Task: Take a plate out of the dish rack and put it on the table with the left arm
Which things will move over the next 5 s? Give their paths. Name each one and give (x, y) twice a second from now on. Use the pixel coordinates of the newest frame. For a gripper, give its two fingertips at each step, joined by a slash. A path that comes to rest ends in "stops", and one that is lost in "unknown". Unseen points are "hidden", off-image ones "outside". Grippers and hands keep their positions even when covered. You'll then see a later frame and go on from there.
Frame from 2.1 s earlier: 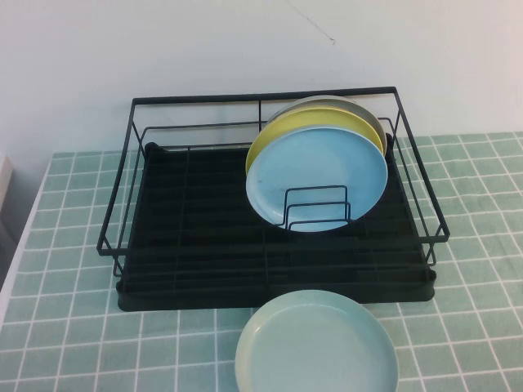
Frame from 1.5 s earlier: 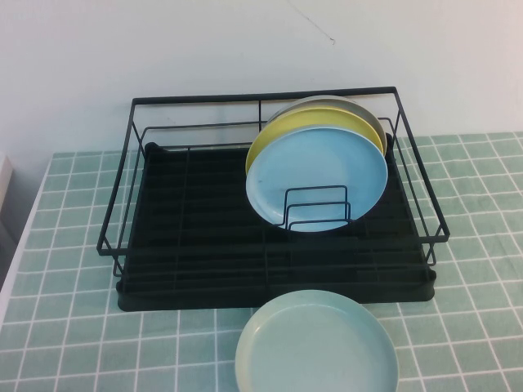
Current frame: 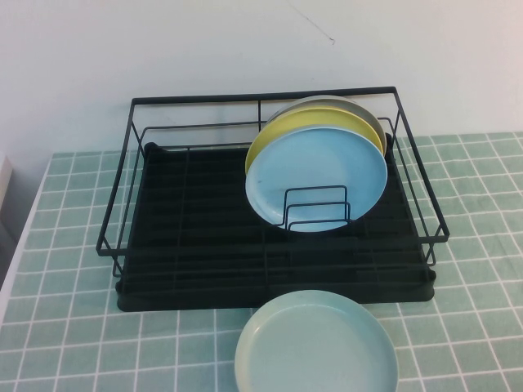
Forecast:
light blue plate: (316, 179) (316, 179) (316, 179) (316, 179) (316, 179) (316, 179) (316, 179) (316, 179) (316, 179) (318, 180) (317, 156)
robot's left gripper: outside outside outside outside (160, 209)/(160, 209) (216, 144)/(217, 144) (269, 124)/(288, 160) (271, 129)/(290, 165) (281, 124)/(301, 159) (289, 140)/(303, 163) (283, 139)/(288, 146)

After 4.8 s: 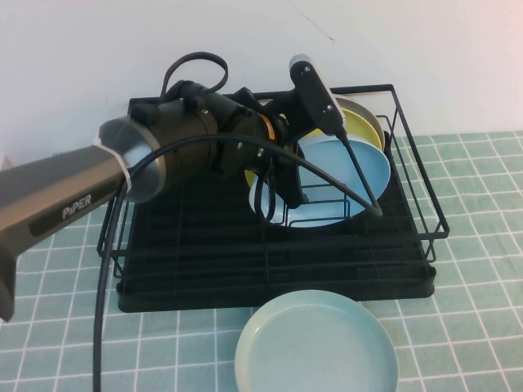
light blue plate: (320, 181) (313, 118) (317, 112) (304, 190) (291, 269) (286, 317) (301, 333) (305, 354) (318, 356) stops
robot's left gripper: (289, 151)/(293, 158) (271, 90)/(277, 98) (241, 85)/(251, 90) (275, 245)/(284, 249) (230, 313)/(236, 311) (227, 328)/(233, 326) (246, 335)/(253, 333) (229, 333)/(260, 322) (125, 239)/(148, 240) (34, 244)/(35, 245) outside

